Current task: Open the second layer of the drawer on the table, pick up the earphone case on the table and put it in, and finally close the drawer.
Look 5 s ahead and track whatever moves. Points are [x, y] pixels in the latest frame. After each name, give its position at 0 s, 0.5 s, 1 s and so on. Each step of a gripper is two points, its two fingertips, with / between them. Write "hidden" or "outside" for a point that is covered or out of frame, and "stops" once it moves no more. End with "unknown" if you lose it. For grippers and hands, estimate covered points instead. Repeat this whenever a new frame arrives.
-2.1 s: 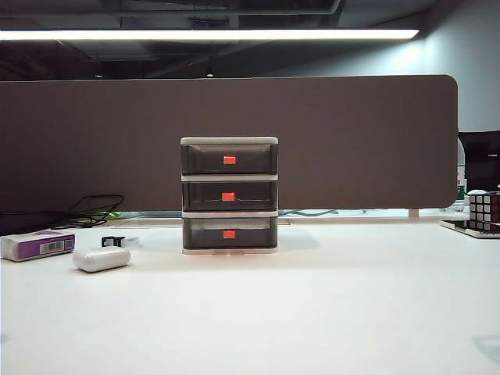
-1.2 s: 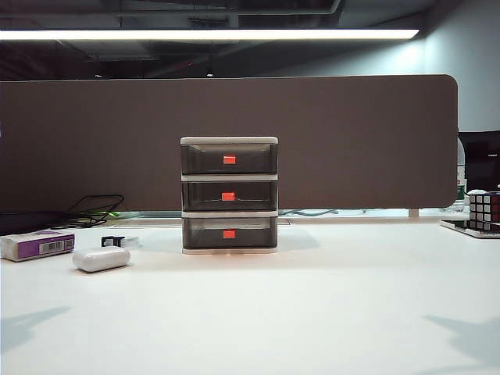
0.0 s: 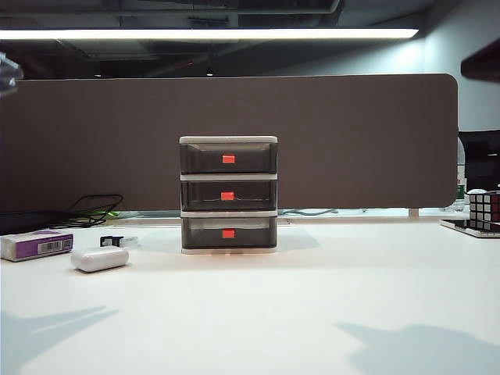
robot's left gripper: [14, 94]/[19, 82] [64, 93]/[71, 82] [94, 157]/[110, 142] [139, 177]/[153, 161] [191, 182]/[209, 173] [220, 211]/[242, 207] [217, 195]/[239, 190] [211, 191]/[237, 189] [207, 210]/[241, 209] [211, 200]/[244, 198] [210, 205]/[243, 204]
robot's right gripper: [463, 77]/[463, 77] [394, 62]/[394, 62] [309, 59]/[309, 59] [255, 70]/[255, 70] [232, 86]/[232, 86] [232, 125]/[232, 125] [230, 108]/[230, 108] [218, 119]/[218, 119] [218, 121]/[218, 121] [217, 137]/[217, 137] [217, 137]/[217, 137]

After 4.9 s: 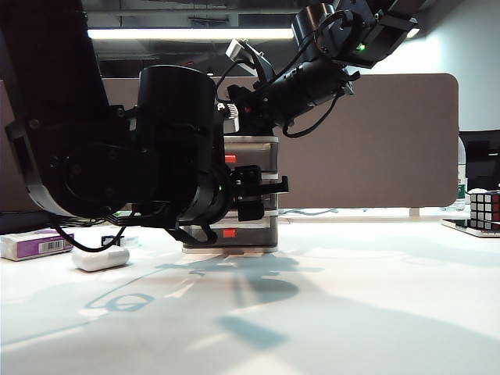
robot's left gripper: [210, 206]/[244, 204] [213, 196]/[245, 193] [214, 204]/[238, 204] [216, 204]/[237, 204] [226, 205]/[228, 205] [216, 212]/[219, 212] [210, 213]/[231, 212] [214, 207]/[239, 205] [214, 199]/[238, 197] [215, 200]/[237, 198] [224, 204]/[245, 202]

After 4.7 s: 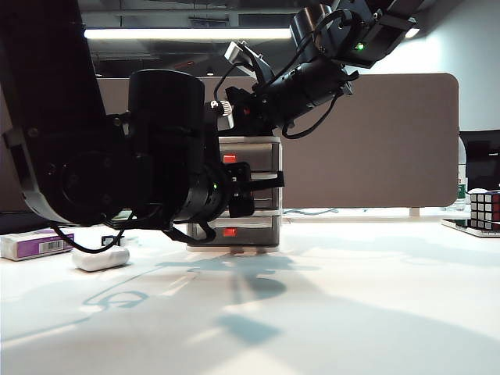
translucent second drawer with red handle: [232, 195] [233, 195] [234, 195] [234, 195] [234, 195] [231, 198] [226, 201] stops
robot's left gripper: [218, 201]/[239, 199] [223, 204]/[244, 202] [222, 203]/[239, 202] [229, 200]/[233, 200] [226, 204]/[230, 204] [234, 209]/[238, 209] [216, 213]/[220, 213] [165, 227]/[216, 228] [99, 116]/[133, 113] [42, 170]/[69, 162] [56, 231]/[79, 223]

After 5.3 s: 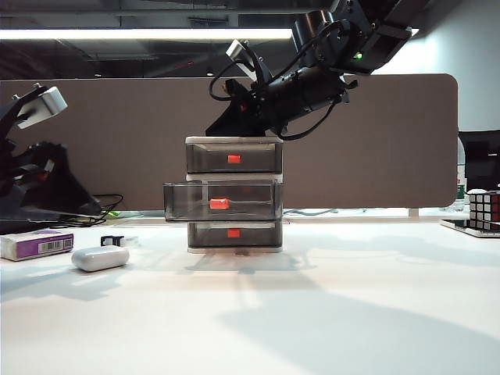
white earphone case: [101, 259] [101, 259] [101, 259] [101, 259] [102, 259] [106, 258] [115, 204] [144, 141] [207, 149] [210, 170] [212, 205]
robot's left gripper: [57, 222]/[102, 216] [58, 249]/[101, 250] [81, 255]/[117, 263] [86, 260]/[122, 272] [90, 262]/[120, 271] [103, 265]/[119, 269] [114, 202]/[131, 204] [145, 136]/[160, 136] [207, 158]/[222, 158] [209, 176]/[224, 176] [205, 167]/[227, 167]

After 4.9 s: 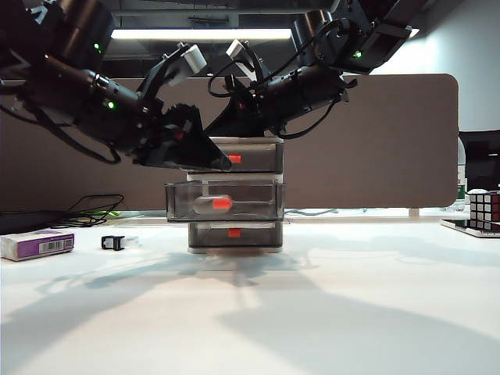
white earphone case: [212, 205] [212, 205] [212, 205] [213, 205] [216, 202] [220, 199] [224, 198] stops
translucent second drawer with red handle: [226, 202] [226, 202] [226, 202] [226, 202] [229, 199] [233, 196] stops
robot's left gripper: [205, 172]/[229, 171] [188, 119]/[190, 118] [183, 182]/[184, 181] [189, 204]/[190, 204] [199, 197]/[199, 196] [208, 211]/[209, 211] [203, 198]/[204, 199] [195, 186]/[196, 186] [114, 82]/[116, 82] outside outside
robot's right gripper: [208, 140]/[208, 140] [208, 140]/[208, 140] [207, 140]/[207, 140] [207, 140]/[207, 140] [207, 141]/[207, 141] [207, 141]/[207, 141] [207, 141]/[207, 141] [209, 140]/[209, 140] [241, 61]/[241, 61] [311, 29]/[311, 29] [395, 130]/[395, 130]

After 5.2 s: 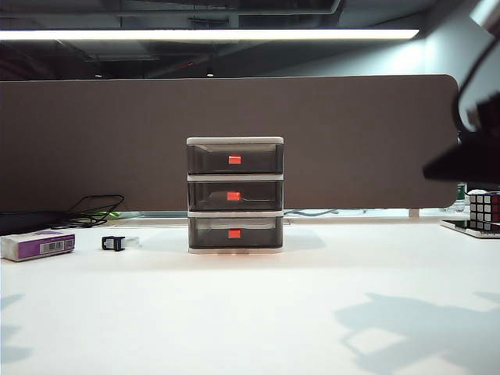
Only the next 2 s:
robot's right gripper: [425, 173]/[425, 173] [468, 170]/[468, 170] outside outside outside

